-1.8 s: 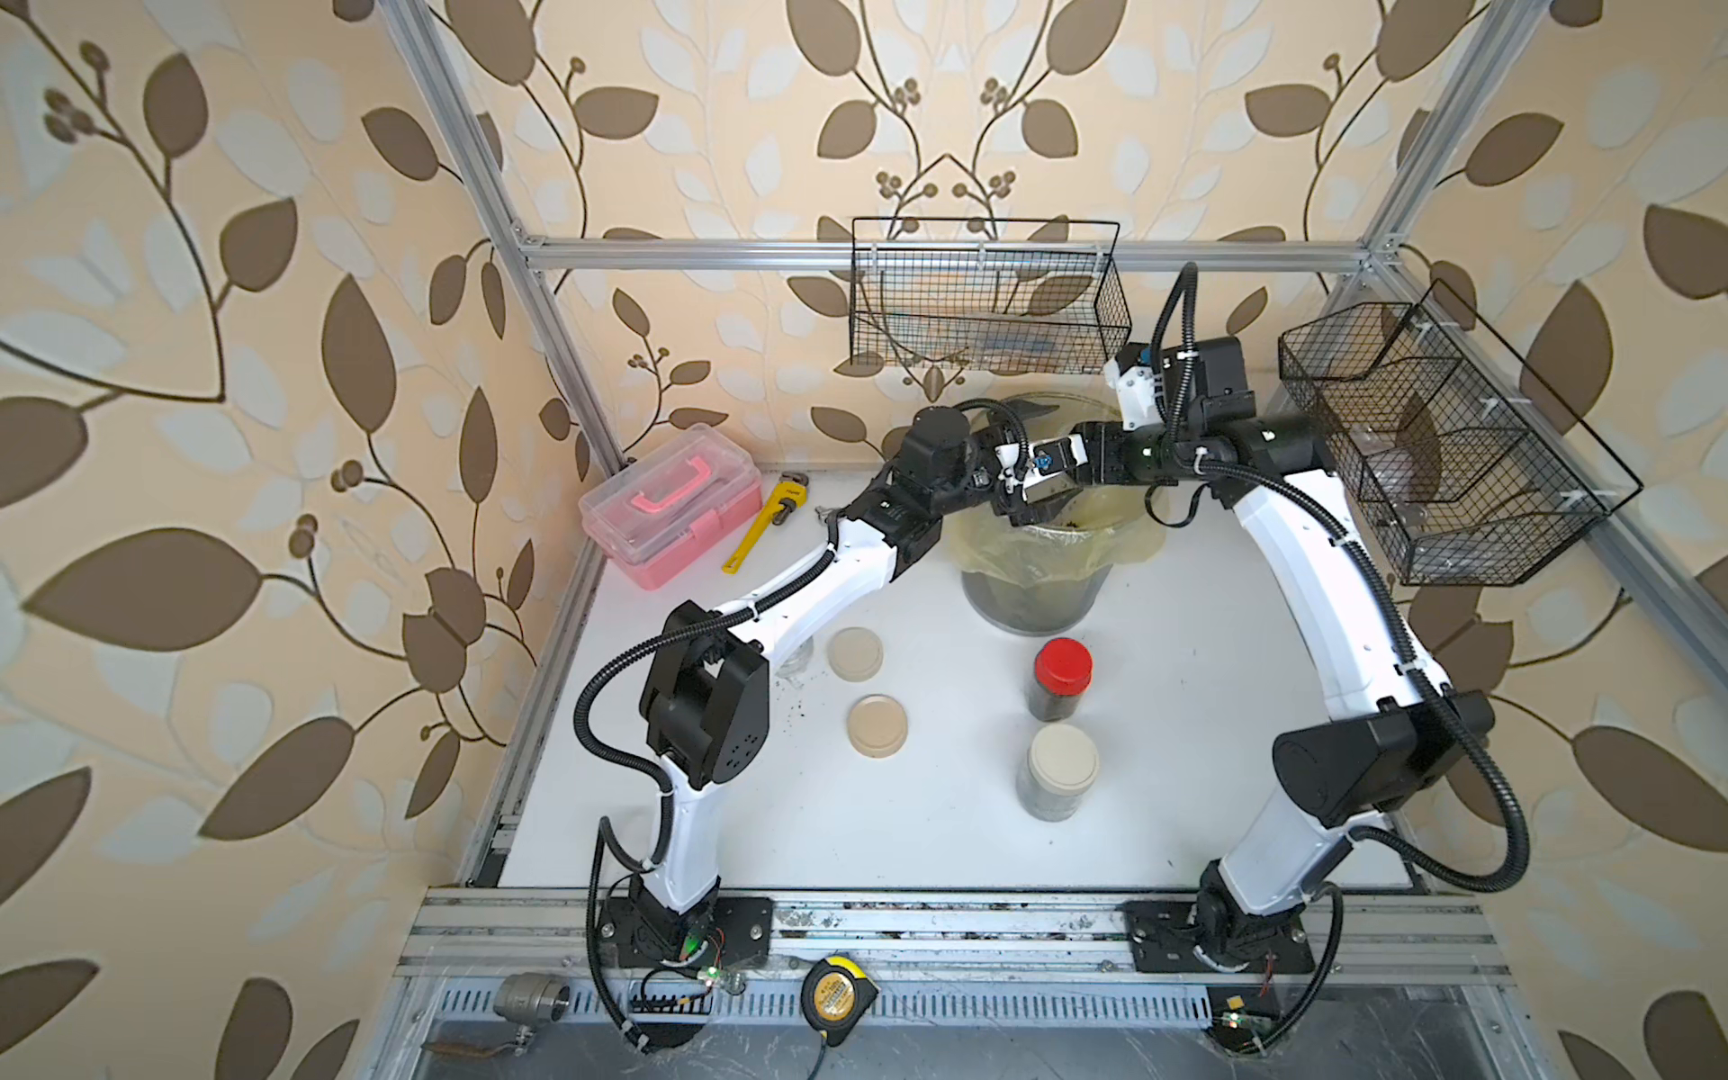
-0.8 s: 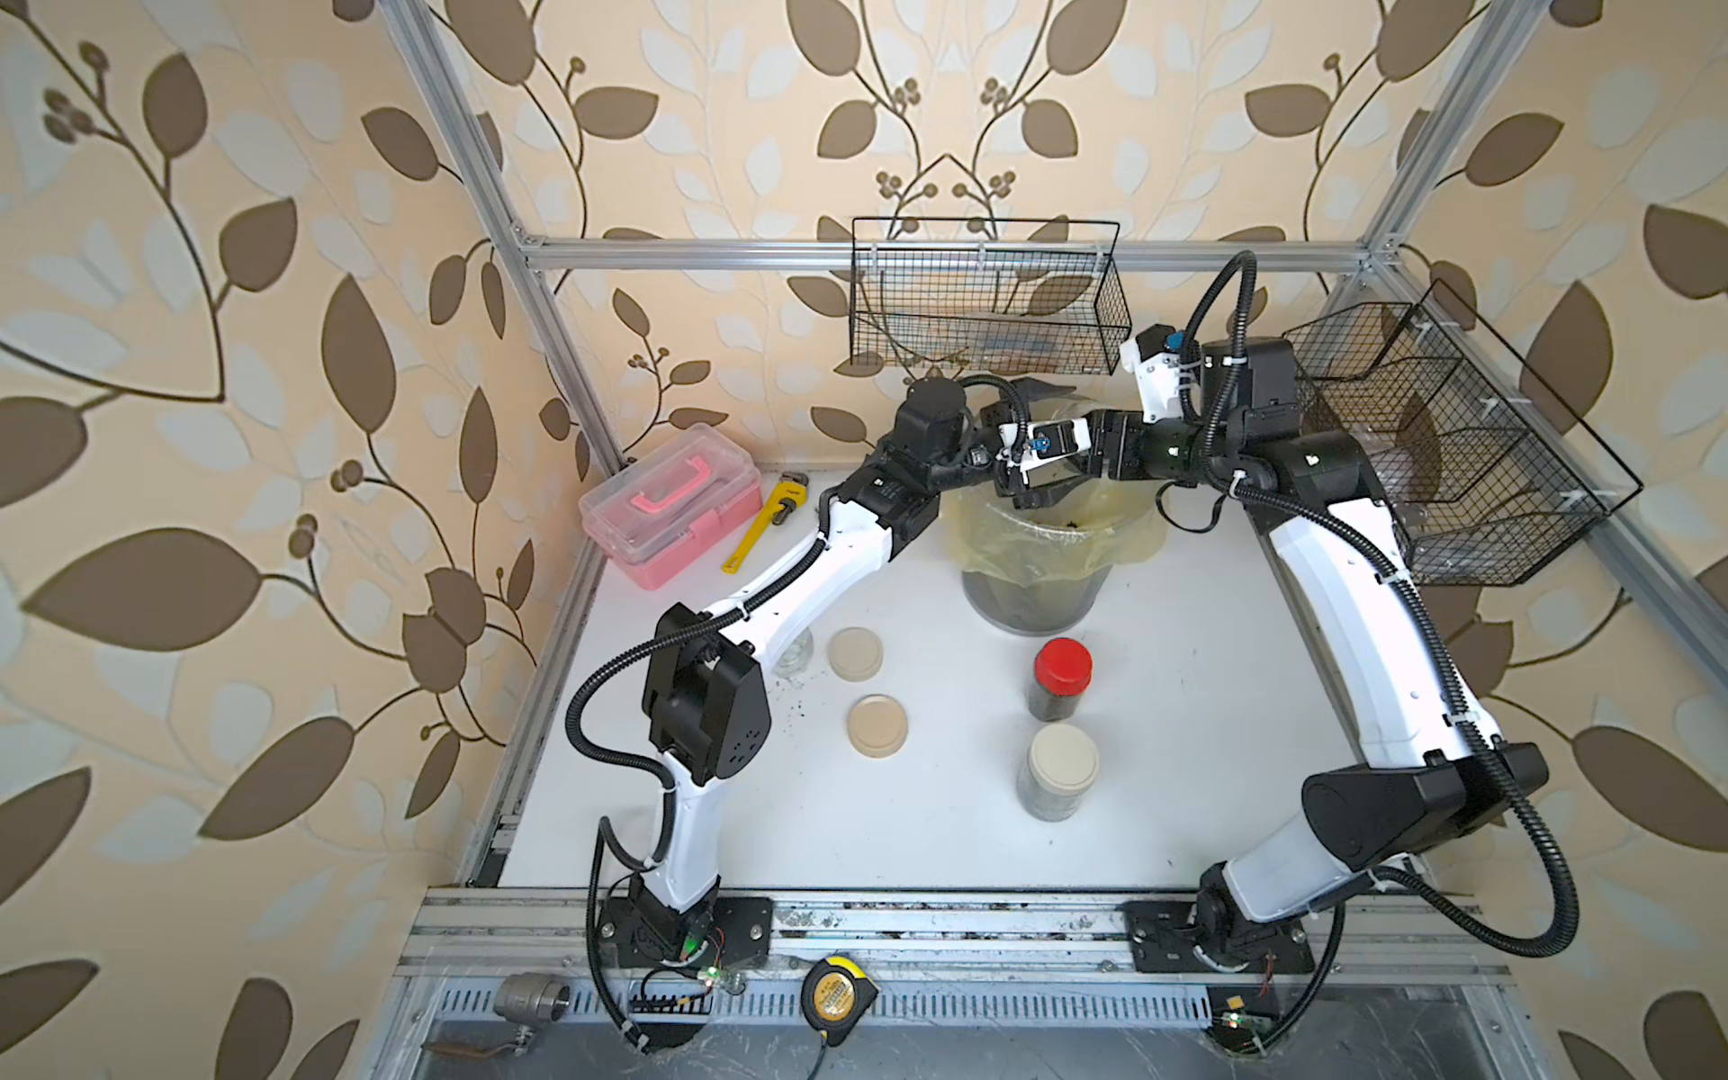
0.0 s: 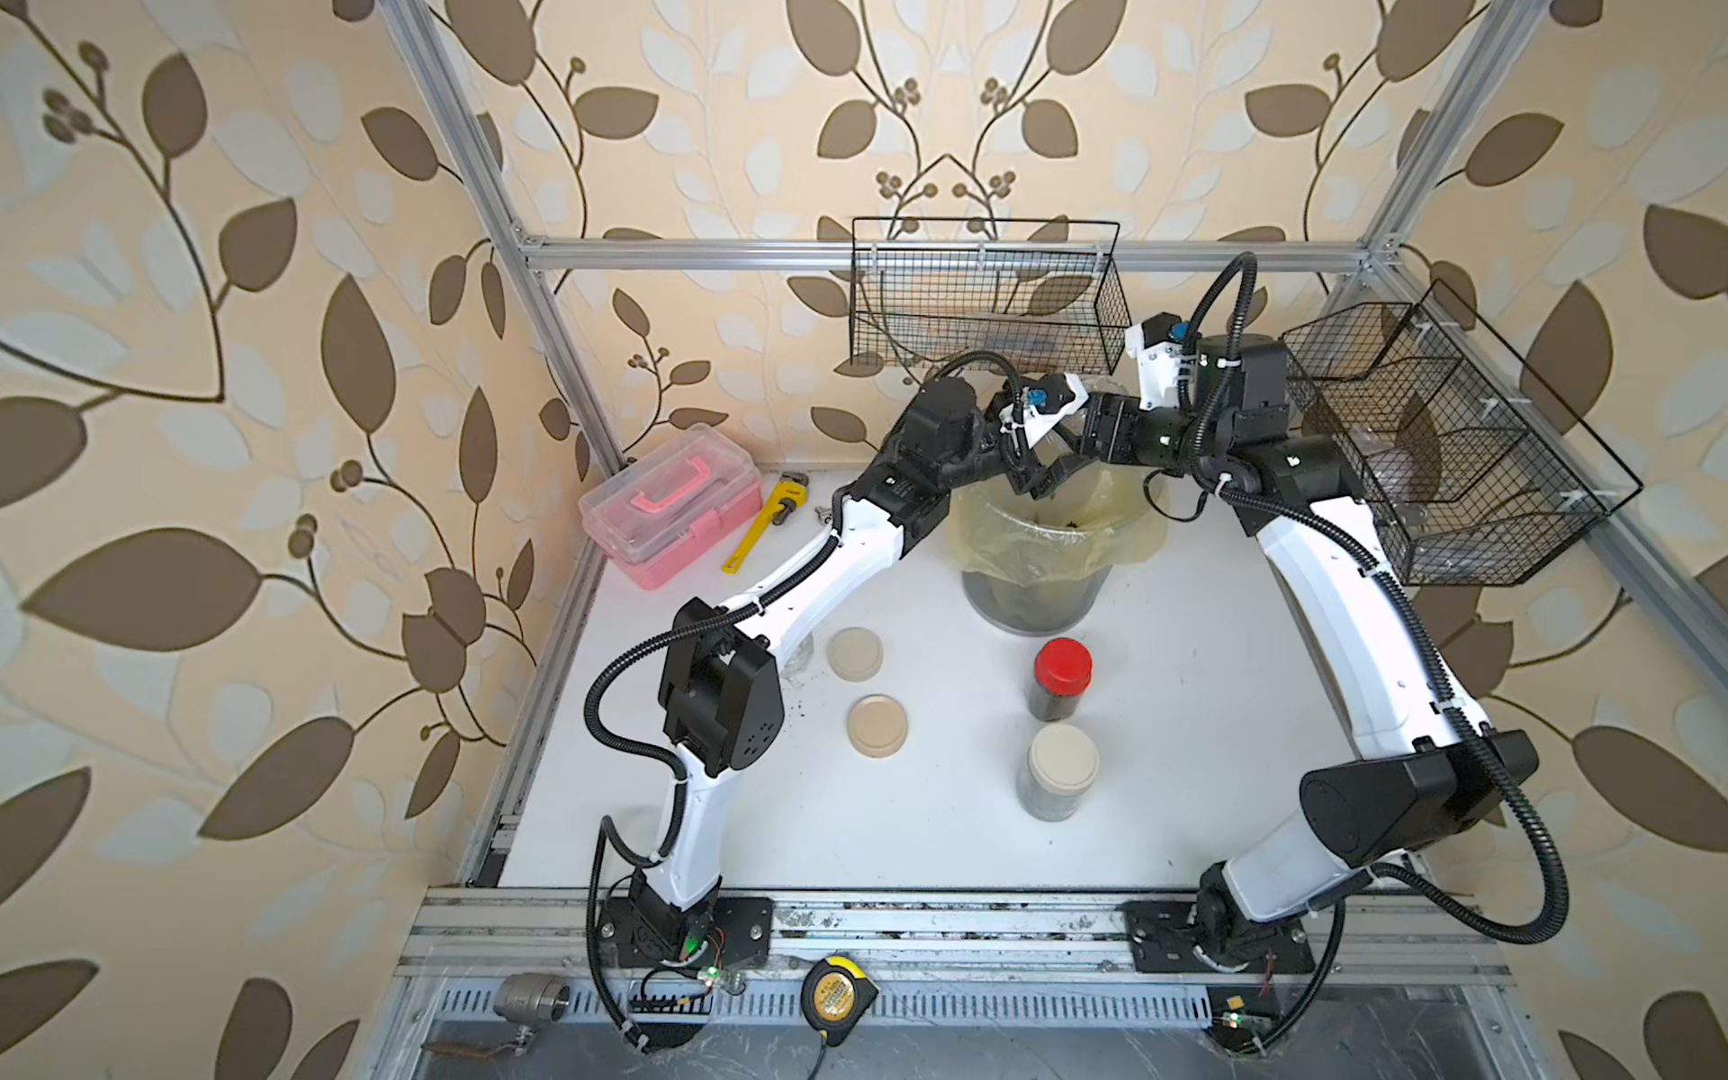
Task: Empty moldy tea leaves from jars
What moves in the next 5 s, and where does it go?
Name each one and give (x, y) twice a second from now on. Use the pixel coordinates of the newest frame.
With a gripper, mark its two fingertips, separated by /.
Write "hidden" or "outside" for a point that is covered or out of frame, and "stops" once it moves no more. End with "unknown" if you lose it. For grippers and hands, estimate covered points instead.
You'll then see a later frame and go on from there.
small clear glass jar: (1069, 435) (1069, 440) (1063, 450) (1052, 462) (1061, 456) (1061, 451) (1047, 456) (1042, 455) (1040, 454) (988, 468) (911, 489)
robot's left gripper: (1064, 389)/(1095, 446) (1033, 424)/(1071, 488) (986, 413)/(1035, 484) (979, 418)/(1029, 488) (990, 425)/(1035, 500) (1045, 394)/(1078, 478) (1065, 393)/(1091, 474) (1062, 386)/(1089, 468) (1061, 393)/(1086, 466) (1025, 389)/(1063, 451) (864, 430)/(928, 447)
robot's right gripper: (1052, 415)/(1098, 422) (1062, 430)/(1115, 434) (1040, 472)/(1098, 459) (1051, 465)/(1110, 454) (1035, 452)/(1084, 456) (1061, 423)/(1085, 436) (1031, 429)/(1036, 442) (1032, 423)/(1032, 436) (1034, 428)/(1032, 441) (1080, 411)/(1082, 424) (1058, 454)/(1099, 446)

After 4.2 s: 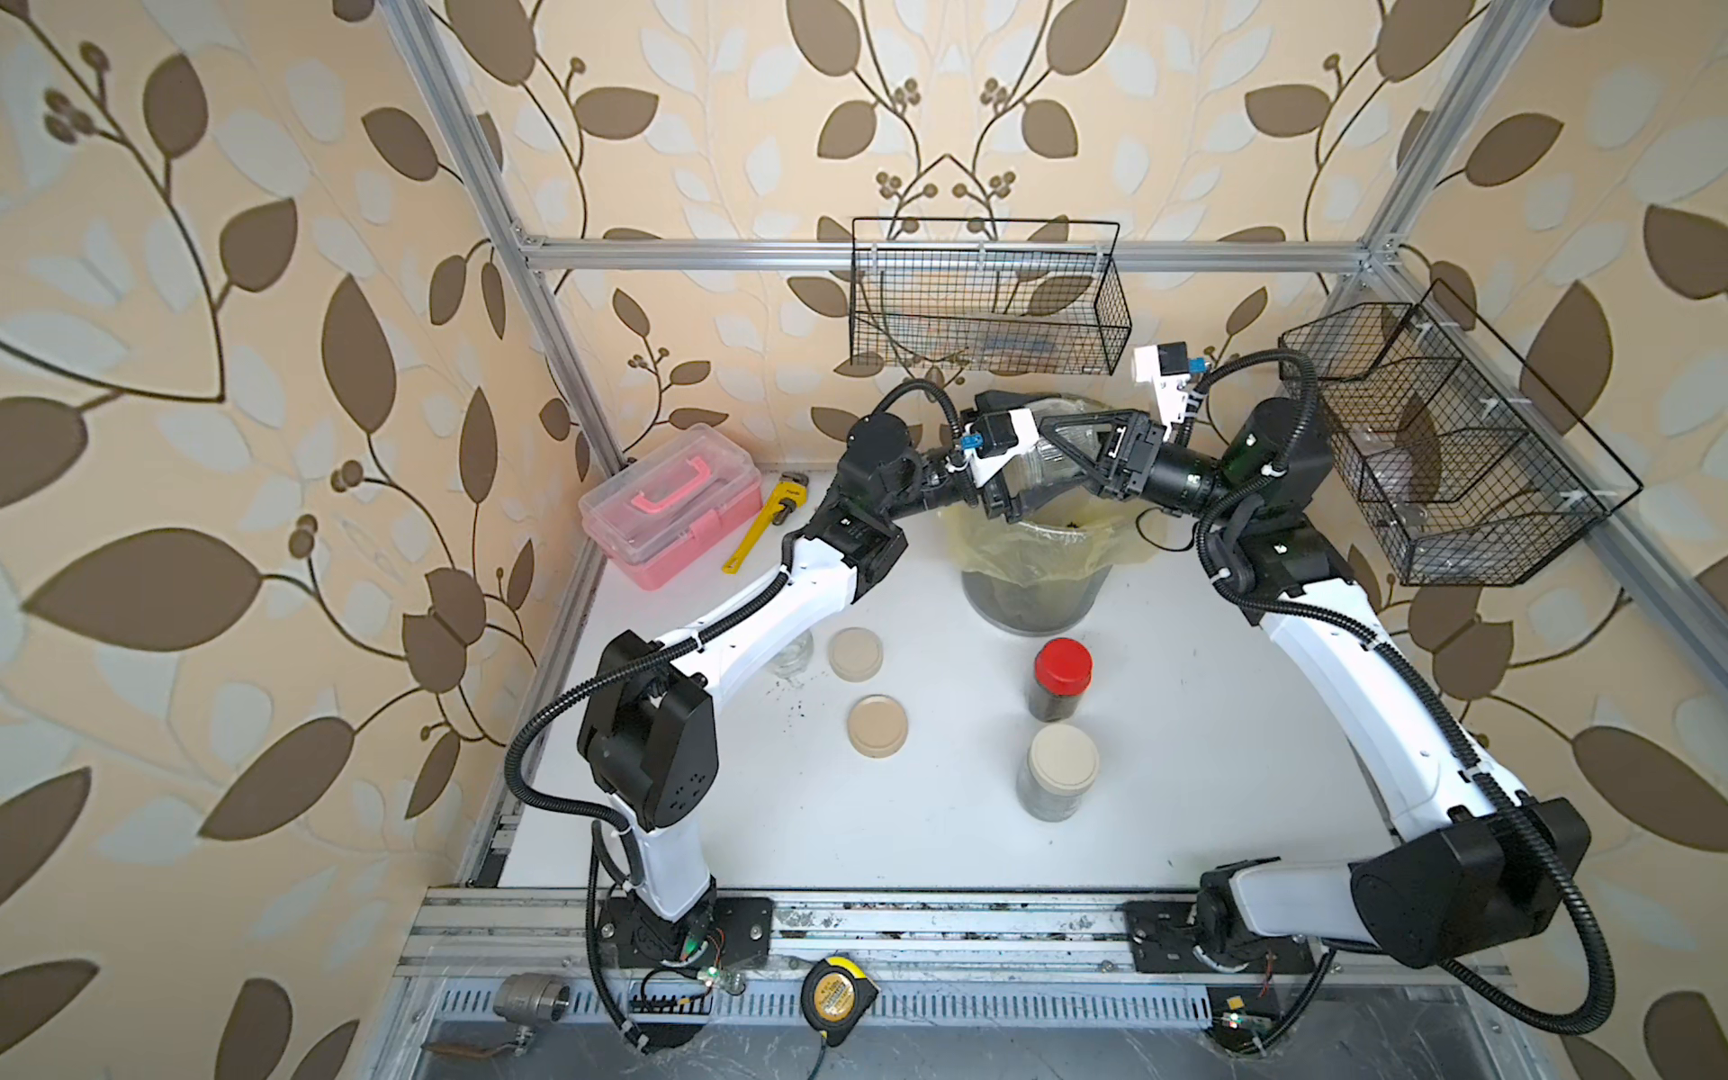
small clear glass jar: (1040, 454) (962, 475) (885, 496) (850, 524) (831, 553) (818, 572) (818, 572) hidden (818, 572) stops
robot's left gripper: (1059, 400)/(1083, 471) (978, 381)/(1029, 428) (830, 470)/(893, 480) (798, 546)/(850, 547) (797, 579)/(846, 577) (797, 596)/(845, 595) (793, 589)/(852, 587) (817, 512)/(883, 515) (1006, 650)/(1059, 703) (1040, 697)/(1082, 763) (1054, 717)/(1090, 783)
robot's right gripper: (1044, 423)/(1043, 440) (1091, 414)/(1104, 422) (1044, 472)/(1091, 458) (1035, 485)/(1083, 468) (1034, 490)/(1083, 473) (1035, 492)/(1084, 475) (1045, 490)/(1097, 474) (1106, 587)/(1168, 591) (1160, 667)/(1224, 697) (1157, 658)/(1217, 692) (1149, 655)/(1208, 688)

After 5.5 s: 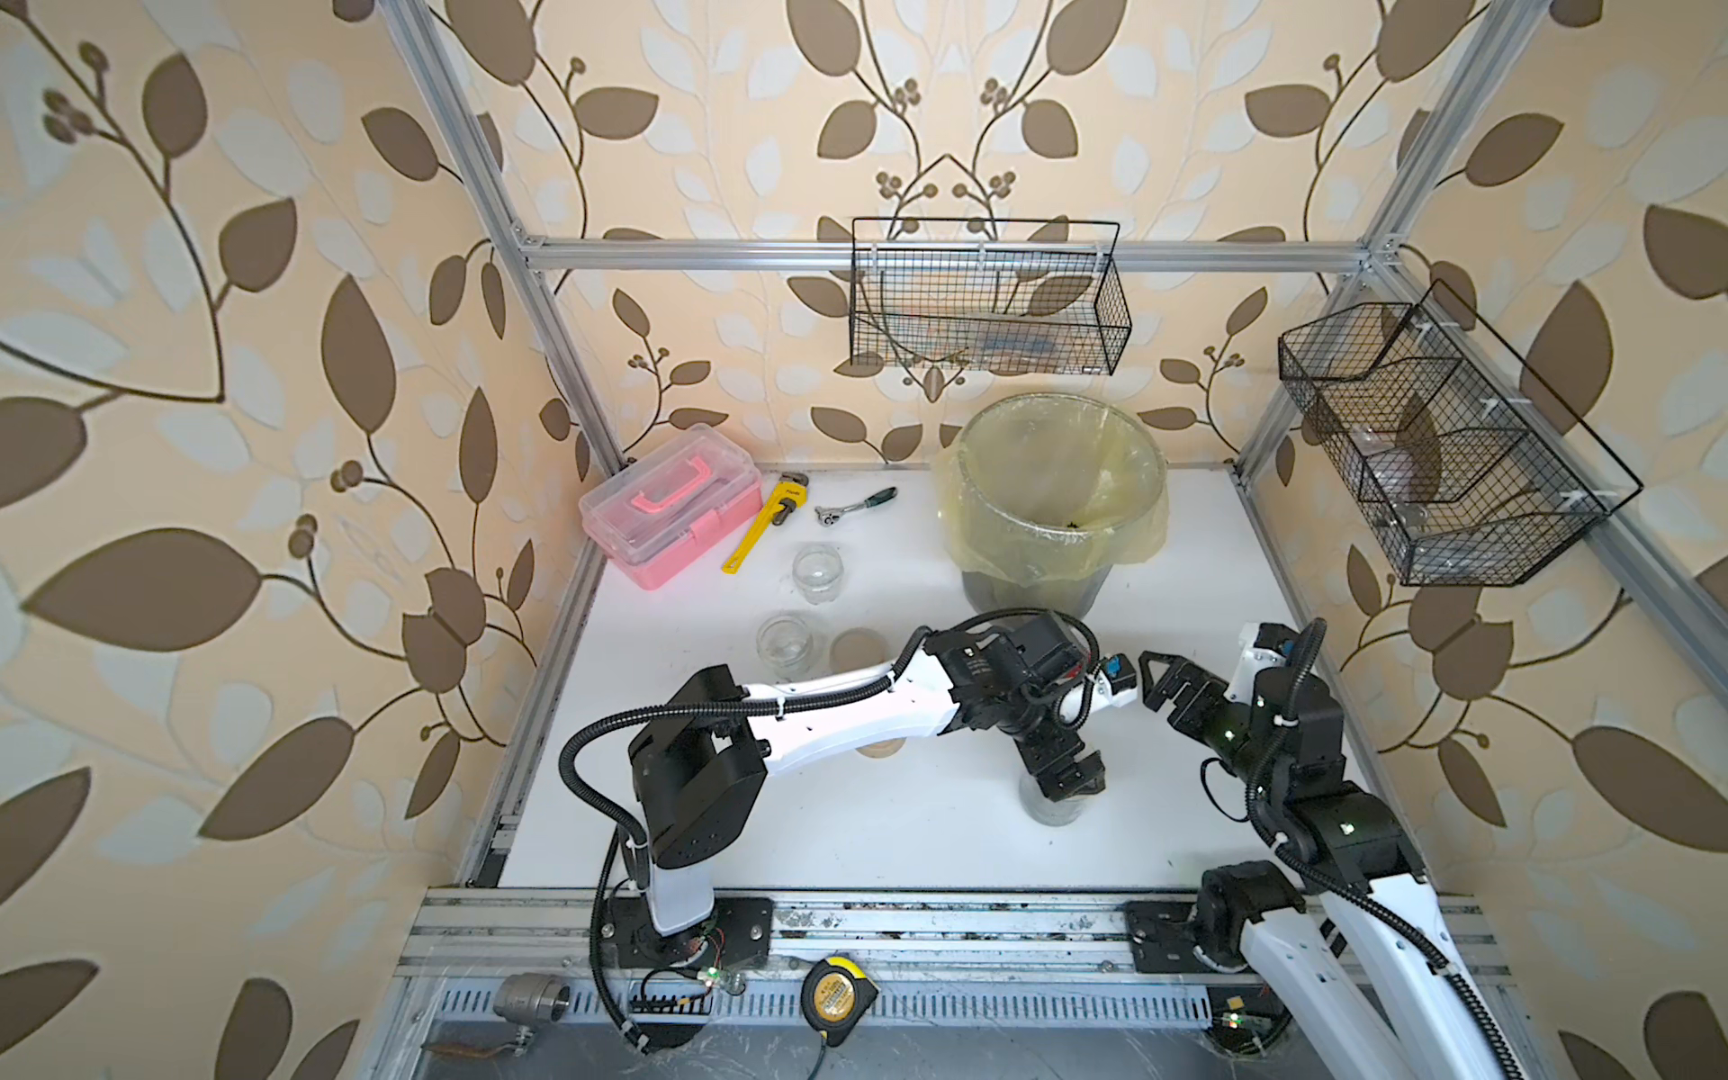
glass jar of tea leaves: (1056, 775) (1056, 775) (1056, 775) (1056, 775) (1002, 692) (965, 630) (963, 614) (967, 607) (971, 607) (977, 602) (998, 601)
cream jar lid: (1064, 756) (1064, 756) (1064, 756) (1064, 756) (1000, 667) (954, 599) (946, 583) (948, 575) (952, 575) (956, 570) (975, 567)
robot's left gripper: (1065, 723)/(1099, 790) (1059, 736)/(1091, 808) (1052, 733)/(1080, 801) (1054, 737)/(1082, 797) (1000, 691)/(1044, 733) (917, 590)/(974, 609) (919, 591)/(975, 607) (923, 579)/(976, 587) (930, 579)/(982, 585) (929, 563)/(990, 575) (949, 525)/(986, 595)
robot's right gripper: (1144, 657)/(1202, 690) (1142, 657)/(1200, 689) (1141, 656)/(1198, 688) (1140, 657)/(1197, 689) (1119, 647)/(1174, 655) (1005, 709)/(1050, 639) (950, 682)/(993, 613) (945, 655)/(989, 592) (940, 638)/(979, 581) (948, 630)/(983, 579) (981, 619)/(1014, 564)

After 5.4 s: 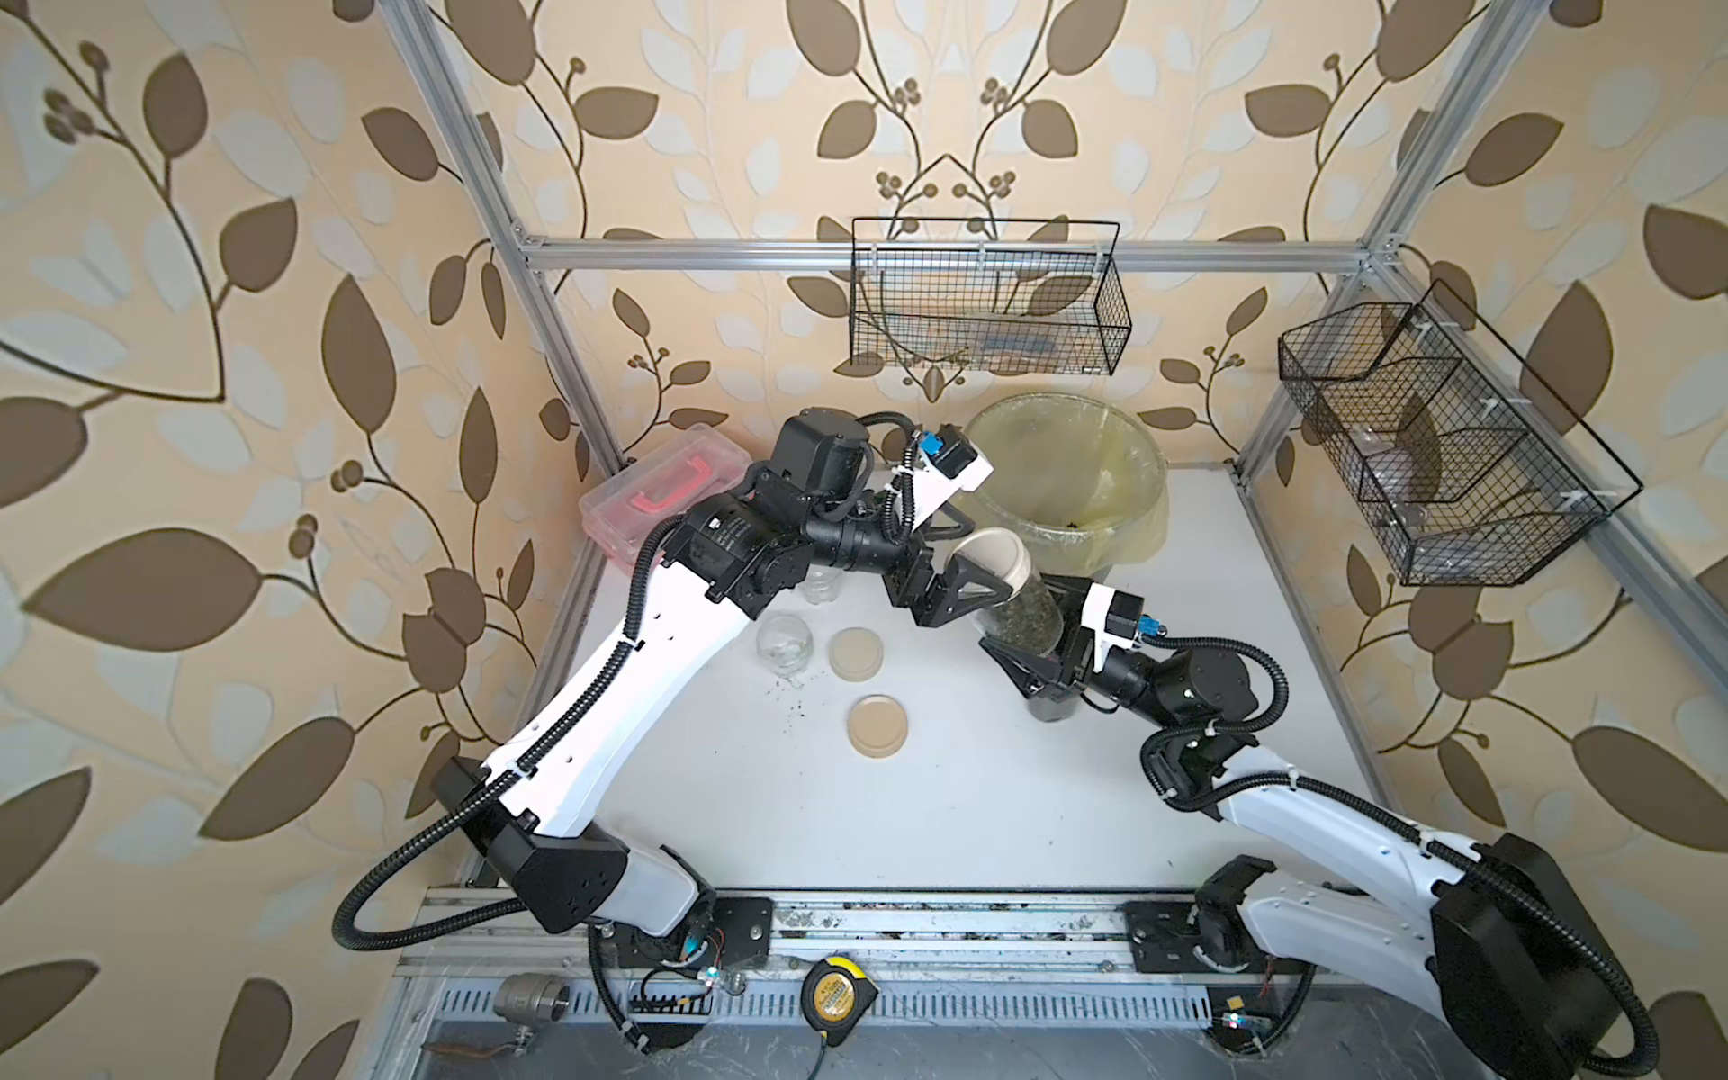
glass jar of tea leaves: (1015, 599) (1008, 585) (1000, 576) (1013, 585) (1019, 586) (1011, 577) (1004, 569) (1002, 565) (1007, 570) (1019, 576) (1042, 586)
cream jar lid: (991, 564) (982, 548) (971, 542) (980, 552) (986, 553) (981, 545) (977, 536) (975, 529) (976, 531) (987, 537) (1010, 551)
robot's left gripper: (974, 531)/(1008, 593) (973, 533)/(1010, 566) (944, 524)/(1008, 527) (924, 501)/(965, 581) (968, 539)/(985, 622) (979, 553)/(992, 617) (942, 530)/(994, 542) (934, 533)/(990, 526) (945, 513)/(1004, 505) (939, 472)/(998, 509) (970, 517)/(994, 598)
robot's right gripper: (985, 637)/(1013, 575) (981, 628)/(1014, 570) (969, 604)/(1017, 552) (982, 613)/(1030, 555) (986, 638)/(1027, 570) (980, 642)/(1018, 574) (970, 595)/(1023, 544) (969, 591)/(1023, 541) (974, 593)/(1028, 541) (997, 593)/(1052, 540) (1015, 621)/(1063, 558)

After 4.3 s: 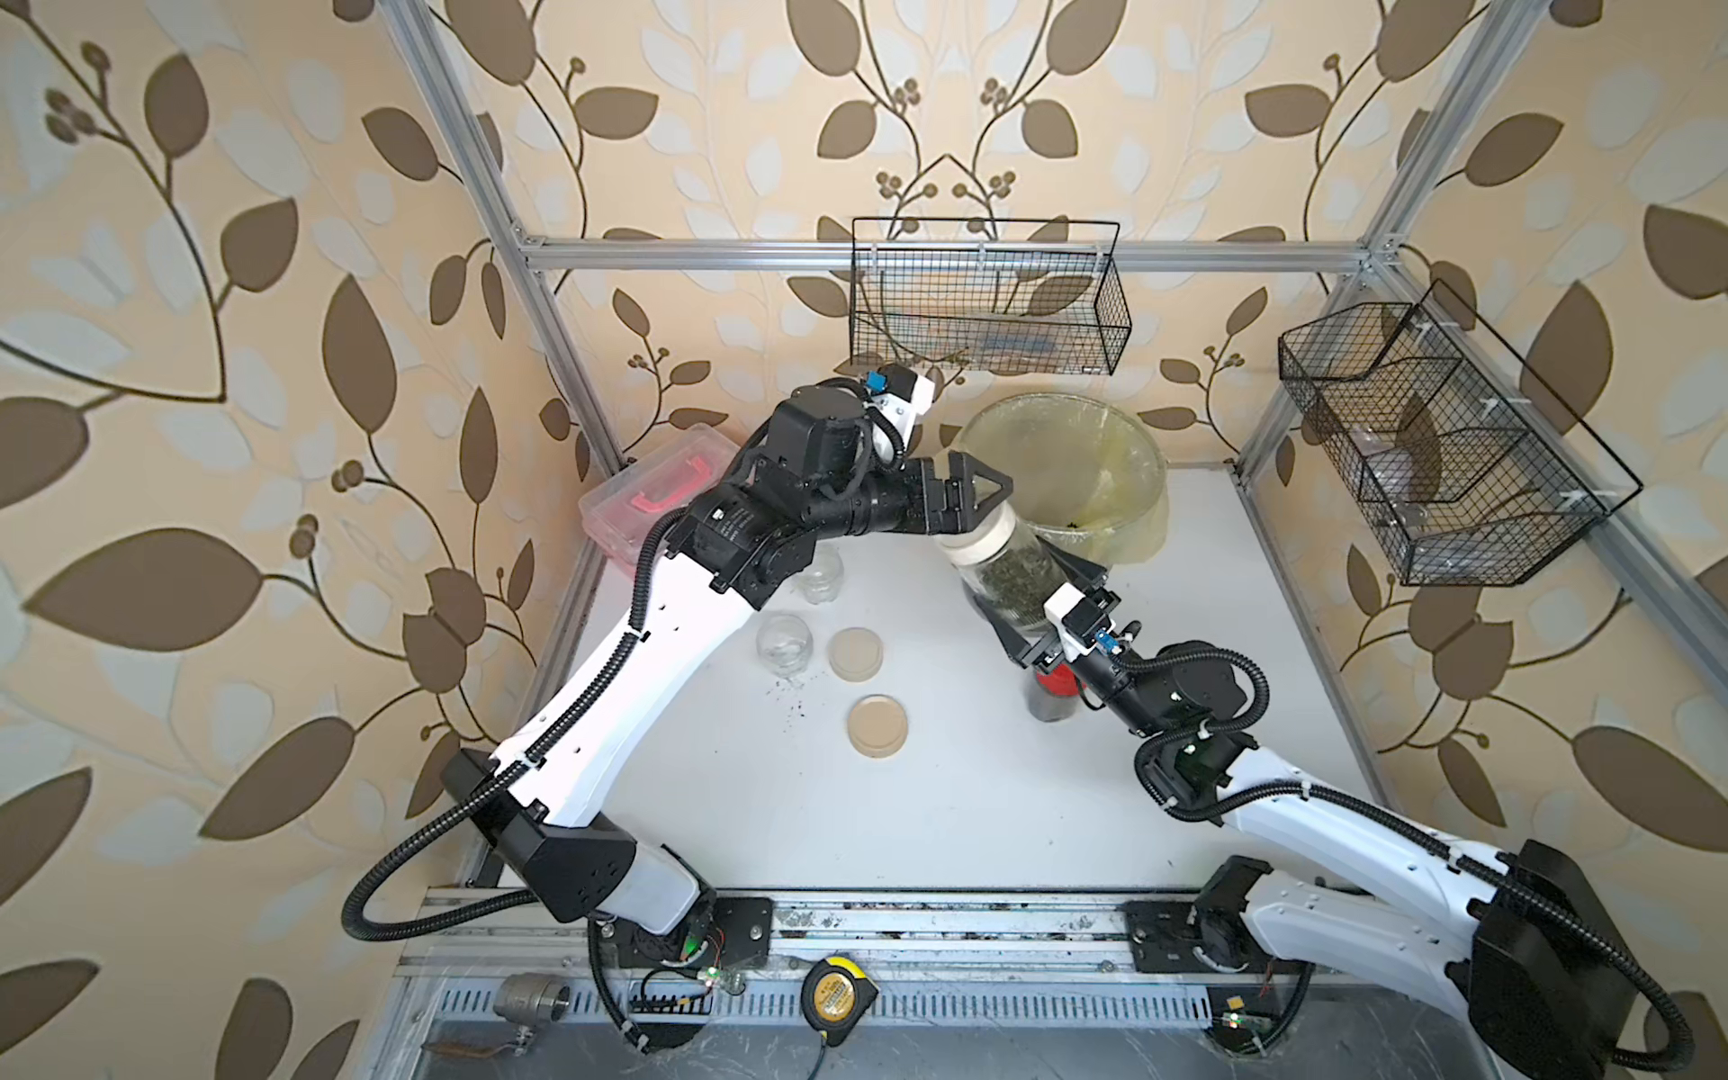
glass jar of tea leaves: (1010, 572) (1033, 582) (1036, 594) (1030, 599) (1027, 599) (1021, 581) (1041, 564) (1057, 561) (1054, 566) (1049, 569) (1046, 545)
cream jar lid: (977, 532) (1001, 545) (1002, 561) (995, 566) (991, 567) (980, 522) (918, 534) (859, 575) hidden hidden hidden
robot's left gripper: (944, 486)/(1007, 485) (950, 496)/(983, 580) (979, 520)/(1000, 598) (991, 531)/(1008, 592) (992, 537)/(1009, 593) (963, 510)/(1011, 525) (907, 494)/(965, 492) (778, 643)/(838, 637) (773, 702)/(827, 689) (775, 718)/(831, 703) (771, 681)/(838, 663)
robot's right gripper: (979, 595)/(1033, 541) (1019, 606)/(1072, 549) (1008, 632)/(1053, 566) (999, 639)/(1039, 572) (998, 638)/(1038, 572) (994, 608)/(1045, 552) (1003, 601)/(1058, 548) (1030, 590)/(1091, 540) stops

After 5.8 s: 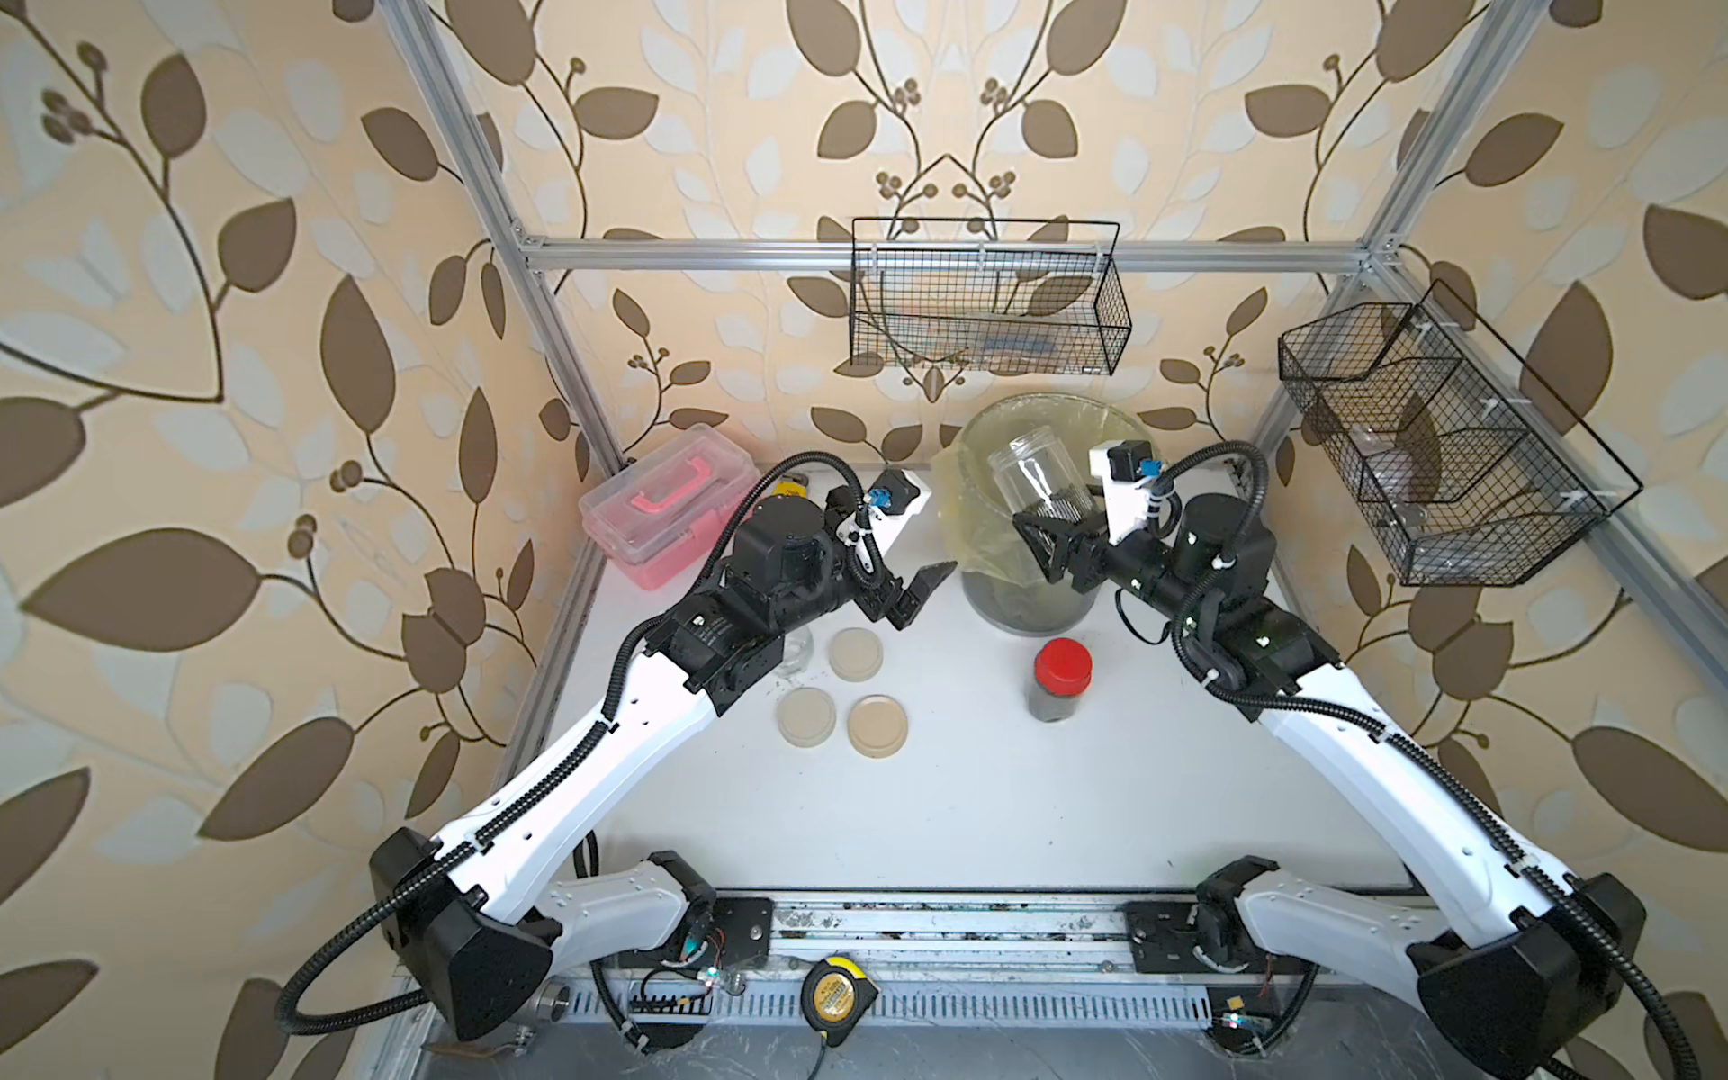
glass jar of tea leaves: (1042, 483) (1079, 472) (1074, 466) (1070, 462) (1074, 463) (1079, 464) (1086, 462) (1092, 460) (1093, 461) (1085, 469) (1077, 475)
robot's left gripper: (894, 502)/(951, 564) (917, 544)/(952, 618) (915, 562)/(949, 640) (920, 562)/(956, 638) (916, 559)/(955, 635) (915, 558)/(954, 634) (916, 559)/(954, 634) (919, 568)/(955, 645) (979, 488)/(1007, 571) (1046, 422)/(1048, 504) (1081, 415)/(1063, 494)
robot's right gripper: (1020, 515)/(1070, 490) (1057, 485)/(1106, 485) (1044, 475)/(1094, 481) (1038, 465)/(1088, 486) (1039, 454)/(1078, 494) (1051, 426)/(1103, 453) (1045, 482)/(1103, 490) (1053, 478)/(1113, 482) (1072, 469)/(1124, 484) (1074, 482)/(1123, 493) (1067, 481)/(1110, 492)

